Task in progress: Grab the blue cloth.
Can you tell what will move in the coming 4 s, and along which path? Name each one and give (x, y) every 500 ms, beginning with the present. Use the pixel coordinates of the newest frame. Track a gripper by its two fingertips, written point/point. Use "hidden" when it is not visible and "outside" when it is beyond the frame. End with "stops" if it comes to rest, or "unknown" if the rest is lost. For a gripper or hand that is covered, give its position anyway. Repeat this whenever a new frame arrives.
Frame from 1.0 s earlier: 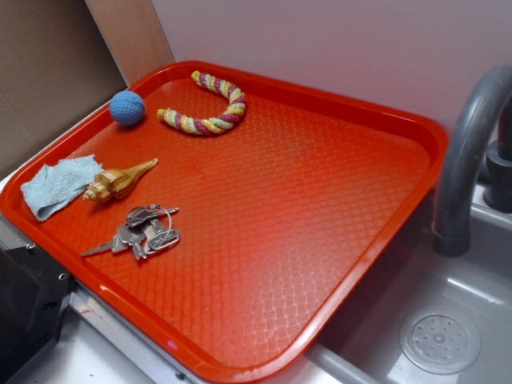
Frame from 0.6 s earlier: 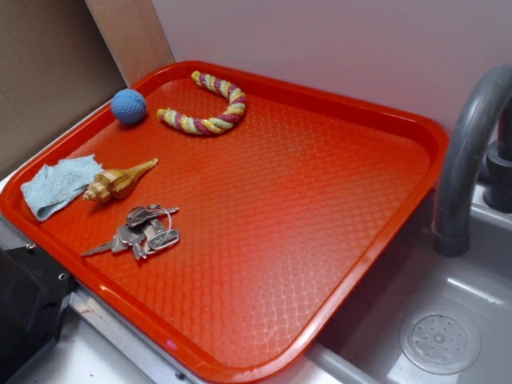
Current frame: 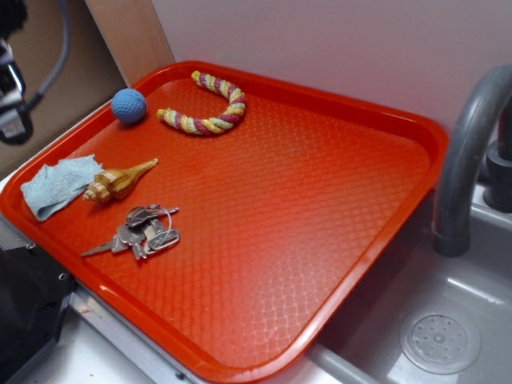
light blue cloth: (61, 185) (61, 185) (61, 185) (61, 185) (62, 181) (63, 172) (77, 143) (111, 86) (131, 51)
robot's right gripper: (16, 92)/(27, 123) (25, 129)/(40, 162) (26, 128)/(40, 162) (51, 165)/(61, 201) (54, 168)/(63, 198) (61, 164)/(68, 184) (52, 146)/(56, 158) (92, 104)/(95, 116) (142, 42)/(150, 51)

